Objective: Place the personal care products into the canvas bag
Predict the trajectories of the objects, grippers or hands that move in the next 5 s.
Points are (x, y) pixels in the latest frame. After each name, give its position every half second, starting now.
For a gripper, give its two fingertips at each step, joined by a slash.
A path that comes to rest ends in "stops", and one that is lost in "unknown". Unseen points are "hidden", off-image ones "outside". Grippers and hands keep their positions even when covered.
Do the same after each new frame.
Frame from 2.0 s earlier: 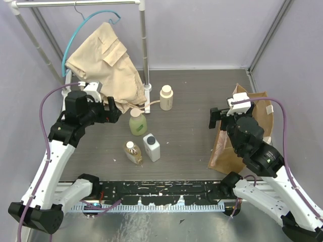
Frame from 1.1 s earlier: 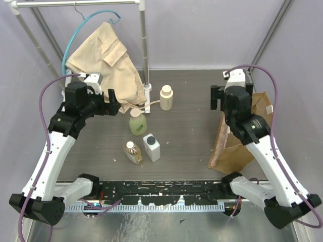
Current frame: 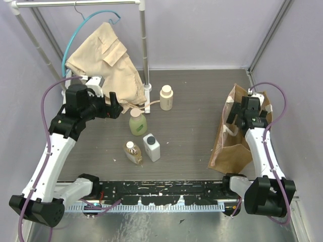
brown canvas bag: (239, 130) (229, 126) (212, 127) (209, 128) (208, 128) (208, 128) (207, 127) (206, 126) stops
robot's left gripper: (105, 105)/(122, 108) (106, 108)/(123, 109) (106, 108)/(123, 109) (106, 108)/(123, 109) (104, 112)/(121, 112) (104, 119)/(121, 120) (102, 124)/(120, 124) (103, 124)/(120, 124) (103, 125)/(120, 125) stops
robot's right gripper: (233, 120)/(252, 127) (215, 123)/(233, 127) (197, 130)/(214, 129) (198, 121)/(217, 119) (191, 91)/(211, 87) (166, 86)/(181, 80) (156, 86)/(171, 79) (159, 95)/(173, 88) (161, 102)/(175, 94) (162, 102)/(173, 95) (163, 106)/(176, 97)

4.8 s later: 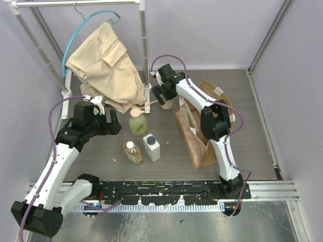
robot's right gripper: (162, 104)/(175, 96) (163, 106)/(176, 97) (163, 99)/(176, 90) (160, 97)/(173, 88) (160, 100)/(173, 92) (160, 102)/(173, 93) (161, 102)/(175, 94) (159, 98)/(172, 90) (159, 99)/(172, 92) stops

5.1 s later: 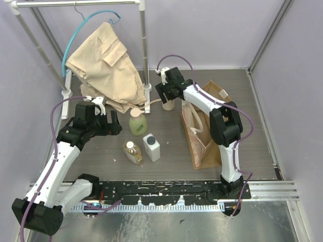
cream bottle: (168, 98) (167, 86) (179, 76) (204, 93) (203, 115) (204, 111) (201, 113) stops
robot's right gripper: (163, 100)/(173, 93) (161, 87)/(173, 81) (174, 69)/(190, 62) (199, 93)/(217, 88) (197, 111)/(212, 106) (198, 109)/(212, 106) (195, 109)/(208, 106) (193, 114)/(206, 111) (193, 109)/(209, 106) (185, 96)/(203, 90) (150, 116)/(165, 104)

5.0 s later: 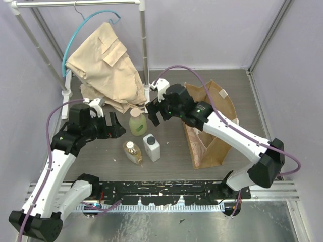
white bottle with dark cap: (152, 148) (152, 148) (152, 148) (151, 147) (161, 142) (161, 130) (165, 125) (171, 122) (183, 102) (203, 91) (209, 114)
robot's left gripper: (110, 130)/(125, 130) (107, 135)/(122, 134) (107, 135)/(122, 135) (107, 136)/(123, 135) (110, 132)/(125, 132) (115, 114)/(130, 116) (128, 112)/(141, 117) (131, 115)/(143, 119) (134, 112)/(141, 115) stops
robot's right gripper: (150, 116)/(164, 105) (143, 139)/(156, 125) (148, 150)/(160, 137) (148, 150)/(155, 142) (158, 146)/(165, 139) (158, 129)/(166, 121) (163, 127)/(172, 119) (168, 125)/(178, 117) (179, 106)/(189, 100) (197, 88)/(209, 84) (205, 115)/(216, 111)

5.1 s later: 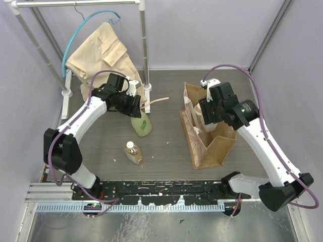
white bottle with dark cap: (209, 117) (208, 127) (208, 127) (209, 124) stops
green pump bottle: (140, 123) (140, 123) (141, 124) (141, 125) (142, 123) (150, 113) (153, 116) (169, 118) (178, 116) (186, 113) (198, 110)
robot's left gripper: (133, 114)/(140, 116) (133, 114)/(140, 117) (133, 115)/(140, 118) (134, 116)/(141, 119) (133, 116)/(141, 119) (143, 101)/(151, 105) (150, 98)/(158, 105) (172, 101)/(179, 109) (178, 101)/(185, 109) (190, 95)/(196, 104) (202, 93)/(209, 102)
robot's right gripper: (205, 118)/(216, 114) (204, 127)/(214, 124) (203, 126)/(213, 124) (199, 122)/(214, 119) (203, 104)/(221, 101) (218, 99)/(237, 98) (226, 105)/(230, 105) (221, 105)/(222, 105) stops

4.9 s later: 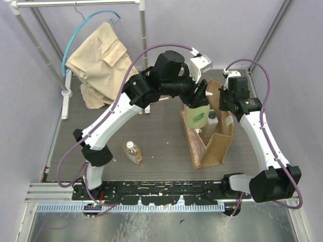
green pump bottle: (197, 110) (203, 107) (206, 108) (208, 113) (208, 129) (208, 133) (206, 137) (208, 139) stops
robot's left gripper: (202, 94)/(208, 102) (209, 89)/(216, 97) (213, 90)/(219, 98) (216, 94)/(222, 102) (213, 119)/(218, 126) (213, 121)/(218, 127) (208, 126)/(214, 132) (208, 123)/(219, 134) (205, 112)/(218, 124) (149, 106)/(168, 115) (118, 138)/(137, 142)
robot's right gripper: (221, 105)/(222, 104) (221, 105)/(222, 105) (222, 100)/(242, 102) (235, 85)/(258, 88) (228, 92)/(249, 95) (221, 105)/(234, 107) (221, 104)/(234, 105) (220, 104)/(234, 105) stops

